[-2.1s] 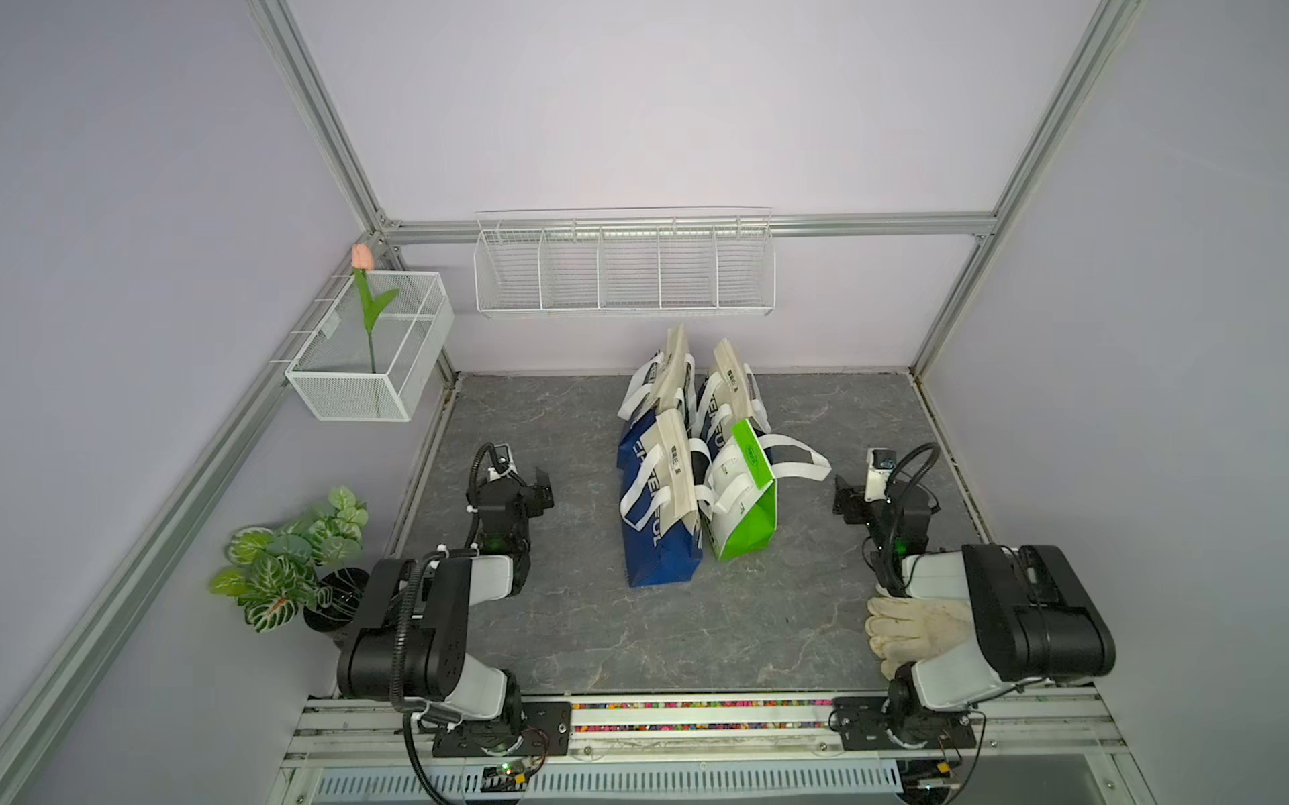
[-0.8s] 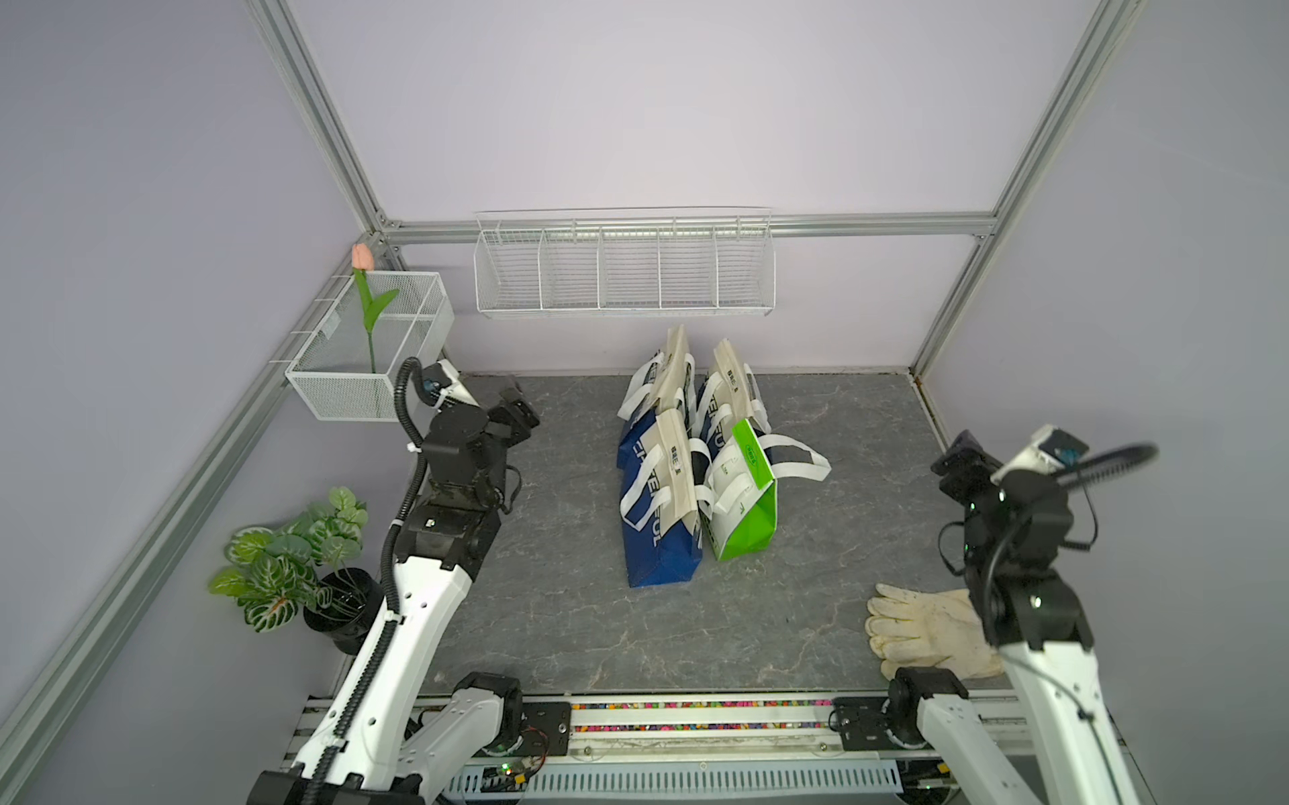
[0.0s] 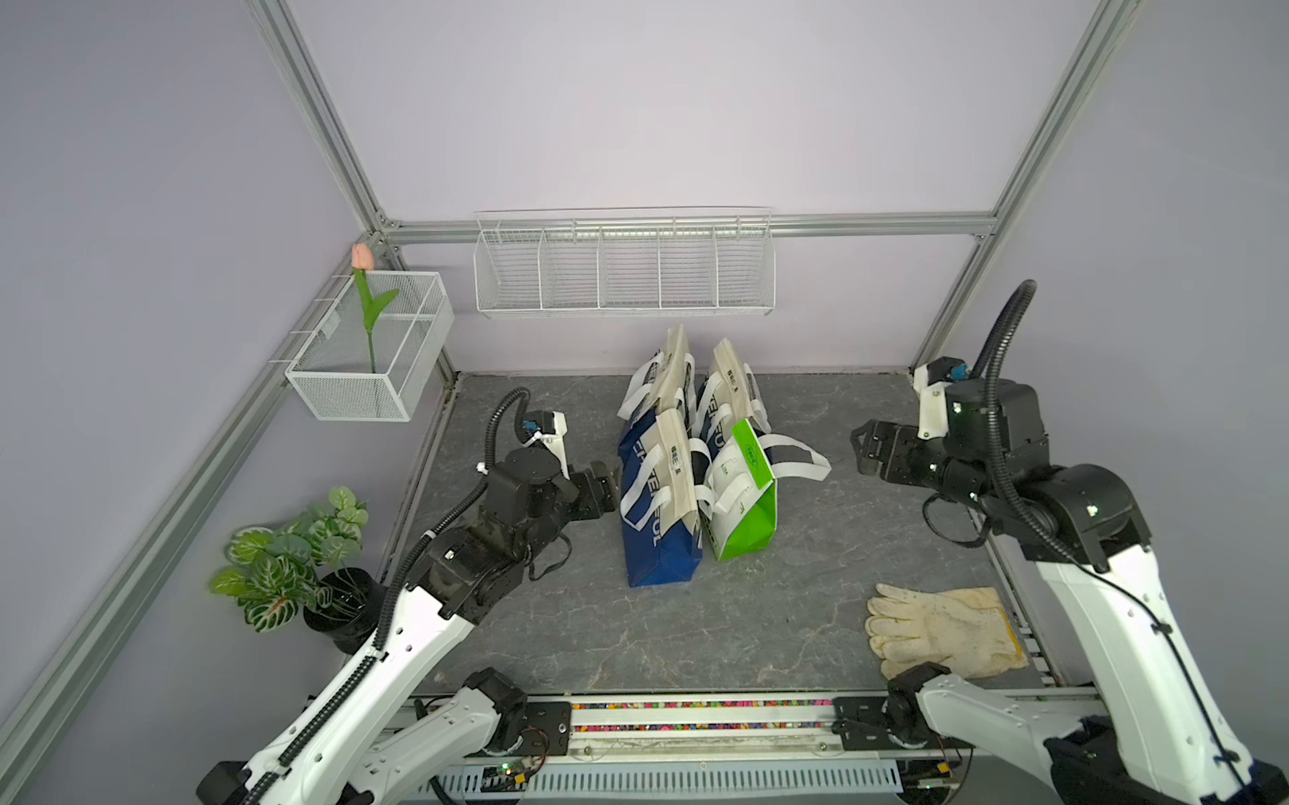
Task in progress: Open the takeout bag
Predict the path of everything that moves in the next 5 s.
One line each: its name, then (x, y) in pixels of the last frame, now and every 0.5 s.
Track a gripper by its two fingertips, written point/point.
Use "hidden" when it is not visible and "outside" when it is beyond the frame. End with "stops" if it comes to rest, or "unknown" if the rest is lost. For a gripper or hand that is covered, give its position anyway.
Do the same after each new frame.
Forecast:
green and white takeout bag: (743, 493) (743, 493) (743, 493) (744, 494) (745, 495) (747, 507) (749, 517) (749, 517) (746, 525) (741, 537) (741, 537)
blue and beige takeout bag: (663, 505) (663, 505) (663, 505) (663, 505) (663, 505) (658, 502) (634, 490) (615, 483) stops
robot's left gripper: (575, 469)/(620, 462) (600, 471)/(642, 467) (644, 472)/(684, 473) (653, 457)/(695, 456) (674, 453)/(707, 454) (673, 451)/(674, 451) (620, 434)/(621, 434) (608, 424)/(609, 424) (601, 421)/(637, 424) (696, 487)/(718, 486) (716, 485)/(732, 482)
robot's right gripper: (853, 435)/(910, 443) (827, 411)/(882, 408) (815, 460)/(875, 449) (761, 468)/(795, 460) (772, 471)/(775, 470) (773, 476)/(776, 475) (760, 483)/(793, 472) (762, 480)/(775, 476) (761, 480)/(763, 479) (754, 510)/(782, 493) (756, 525)/(789, 509)

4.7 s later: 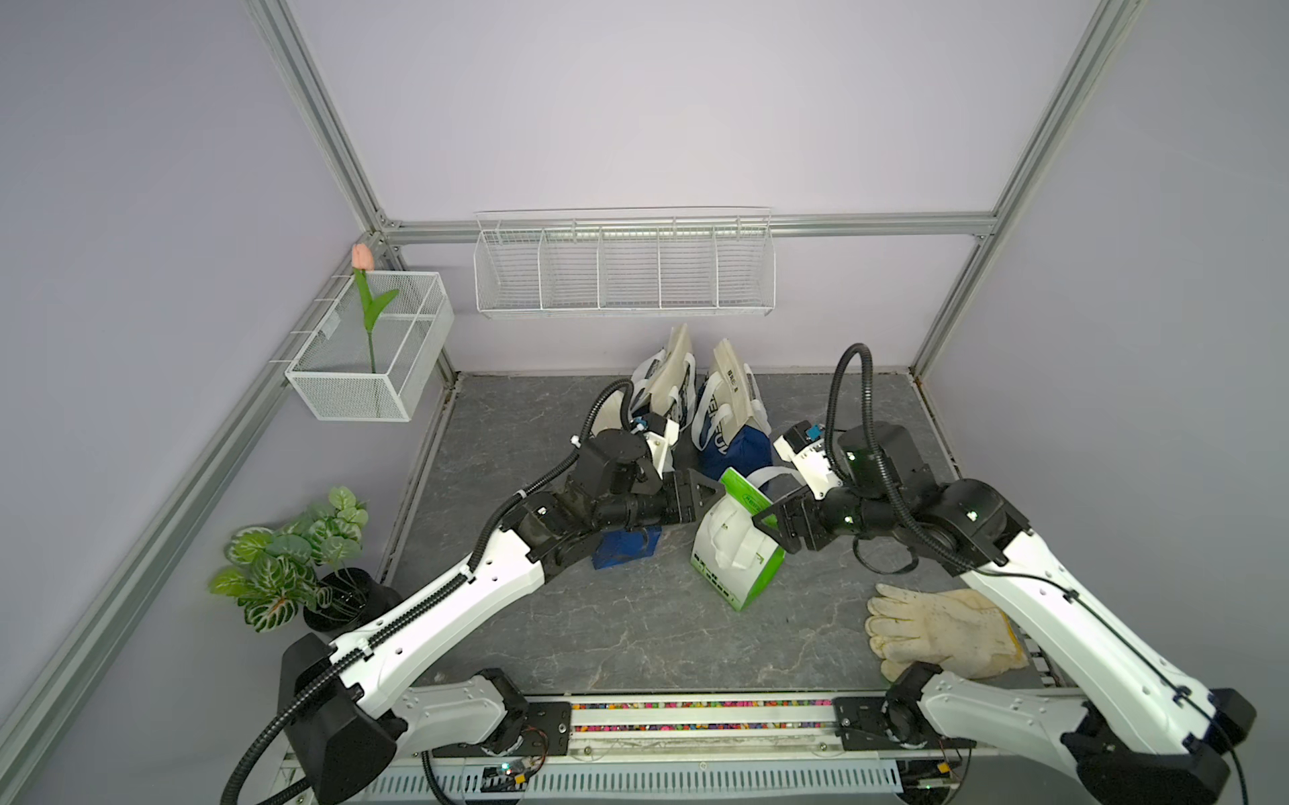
robot's left gripper: (703, 494)/(723, 490) (720, 487)/(735, 484) (723, 484)/(738, 480) (728, 481)/(741, 477) (742, 466)/(748, 463) (747, 465)/(748, 465) (725, 467)/(726, 467) stops
robot's right gripper: (754, 522)/(788, 501) (756, 517)/(788, 504) (763, 513)/(778, 507) (767, 510)/(774, 508) (770, 509)/(772, 508) (771, 509)/(774, 507) (755, 492)/(784, 481) (746, 501)/(759, 494) (752, 497)/(754, 496) (753, 496)/(755, 495) (748, 511)/(774, 499)

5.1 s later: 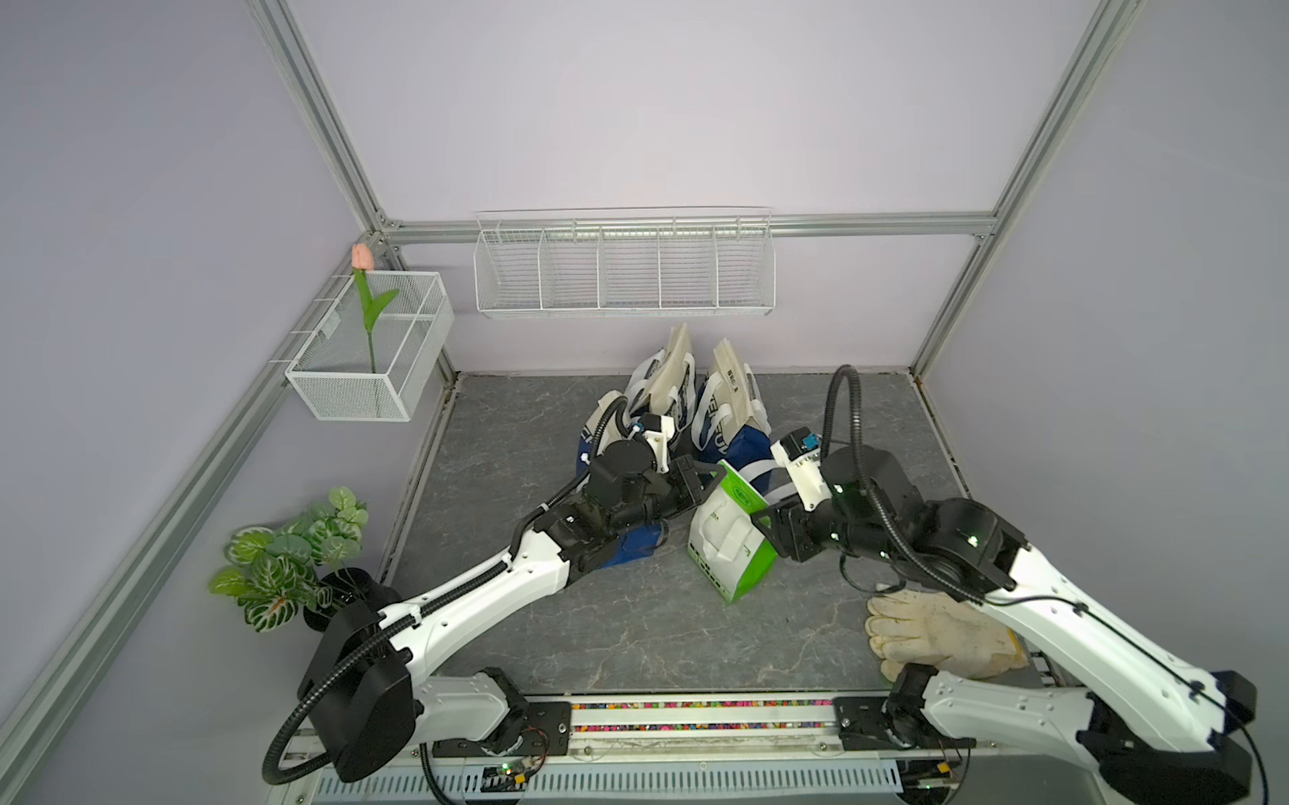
robot's right gripper: (753, 518)/(781, 505) (748, 553)/(788, 540) (744, 535)/(758, 531) (763, 528)/(765, 527) (778, 517)/(780, 516) (784, 518)/(787, 517) (791, 511)/(849, 491) (763, 494)/(817, 465) (772, 479)/(825, 457) (747, 491)/(796, 463) (745, 487)/(799, 460)

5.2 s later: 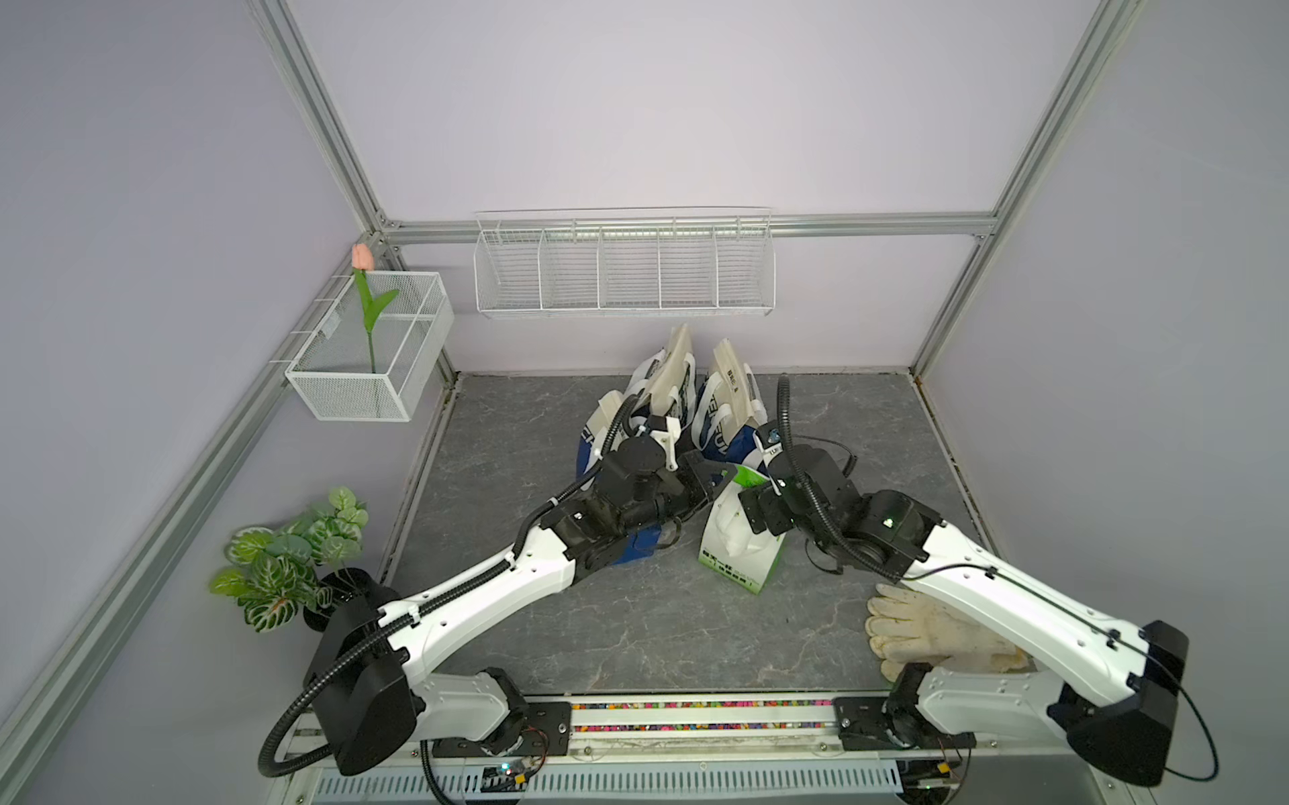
green and white takeout bag: (745, 523) (739, 511) (741, 515) (747, 516) (752, 517) (767, 506) (763, 510) (743, 528) (751, 525) (766, 518) (800, 508)
robot's left gripper: (733, 470)/(733, 470) (728, 466)/(729, 465) (734, 463)/(734, 462) (745, 465)/(748, 462) (769, 455)/(771, 452) (777, 450)/(777, 449) (767, 457)/(767, 457) (764, 460)/(765, 459) (765, 461)/(765, 460) (759, 461)/(770, 452) (730, 461)/(746, 454)
robot's right gripper: (746, 491)/(800, 466) (764, 514)/(817, 494) (760, 526)/(781, 521) (760, 518)/(762, 518) (761, 521)/(762, 520) (784, 523)/(798, 520) (798, 505)/(844, 483) (769, 498)/(816, 467) (772, 492)/(799, 476) (786, 479)/(789, 478) (858, 450)/(860, 450)

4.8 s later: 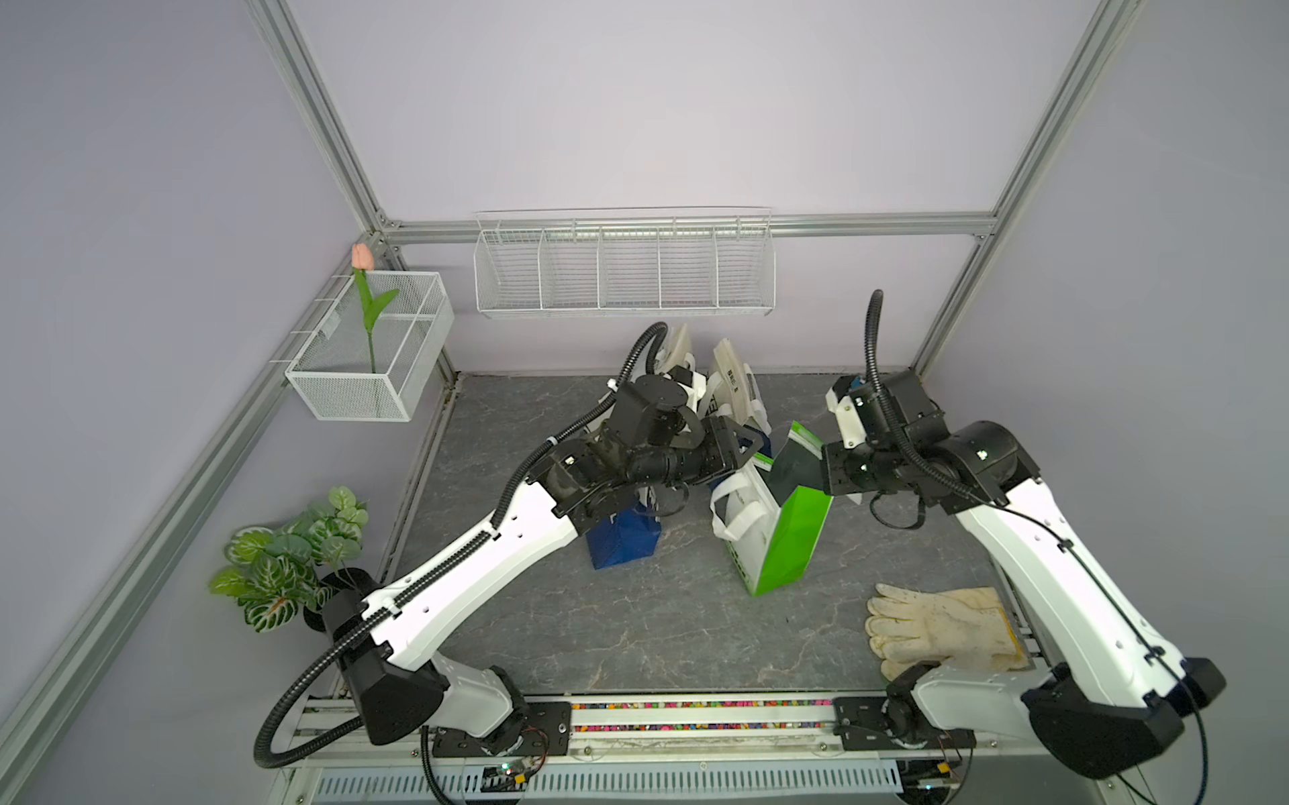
green and white takeout bag: (775, 513) (836, 501) (896, 488) (936, 479) (945, 475) stops
blue and beige takeout bag: (620, 487) (620, 487) (620, 487) (620, 487) (620, 487) (620, 487) (620, 487) (620, 487) (626, 490) (653, 506) (680, 522)
robot's left gripper: (740, 452)/(761, 442) (725, 493)/(737, 489) (726, 501)/(736, 498) (723, 510)/(733, 507) (713, 507)/(722, 505) (671, 487)/(691, 479) (593, 467)/(612, 452) (586, 482)/(598, 466) (593, 475)/(603, 459) (619, 478)/(630, 462) (667, 475)/(677, 462)
robot's right gripper: (826, 465)/(828, 465) (900, 435)/(903, 436) (952, 433)/(955, 434) (1001, 443)/(1004, 445) (1004, 435)/(1018, 445) (983, 403)/(1030, 427) (729, 428)/(770, 417) (622, 435)/(647, 426) (626, 450)/(641, 445) (676, 487)/(678, 485) (714, 512)/(716, 510)

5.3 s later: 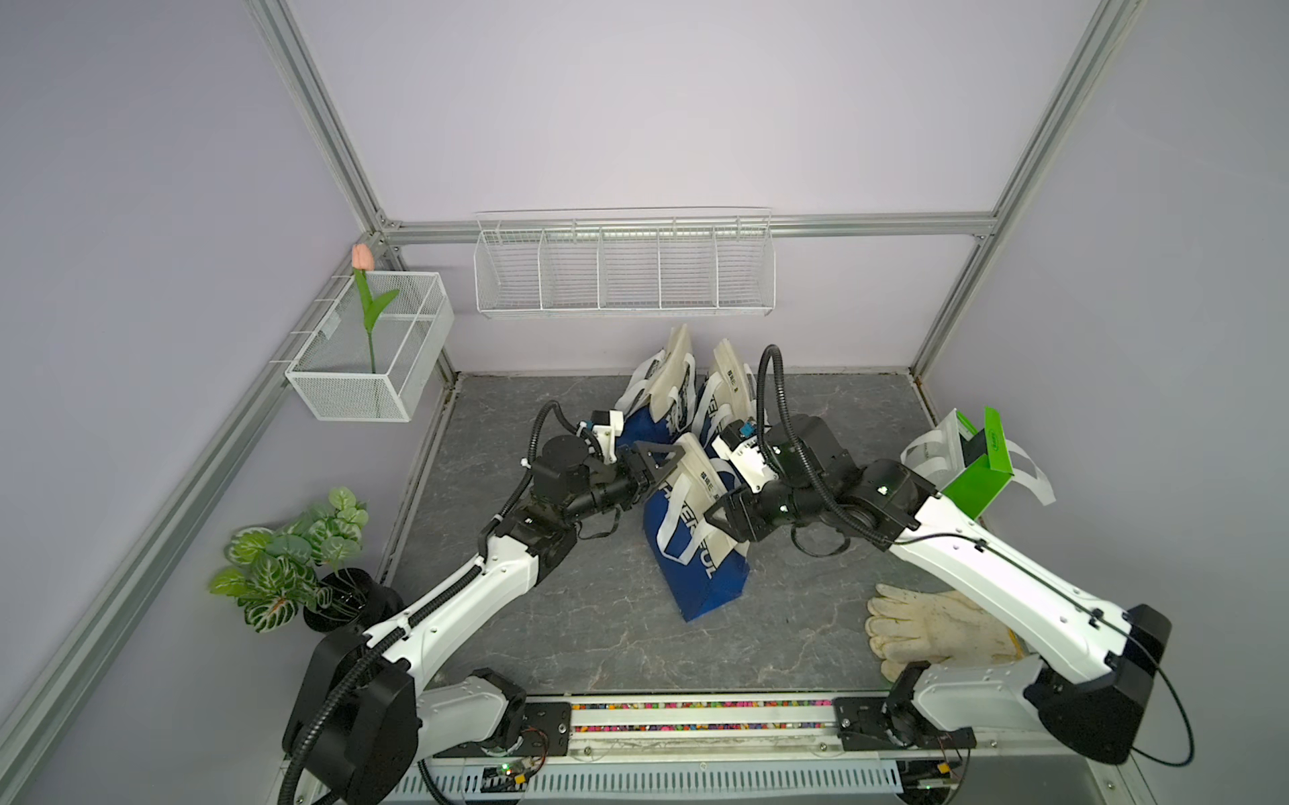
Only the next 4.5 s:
robot's left gripper: (675, 464)/(683, 452) (679, 460)/(686, 448) (690, 452)/(695, 440) (699, 445)/(701, 439) (700, 441)/(700, 440) (666, 453)/(666, 452) (651, 463)/(652, 463) (649, 464)/(649, 463) (637, 459)/(637, 458) (652, 475)/(661, 459)
robot's right gripper: (706, 517)/(727, 503) (699, 478)/(718, 470) (709, 470)/(711, 470) (710, 471)/(712, 471) (714, 478)/(738, 475) (694, 497)/(735, 471) (662, 499)/(711, 458) (666, 488)/(702, 463) (695, 479)/(710, 469) (693, 481)/(696, 479)

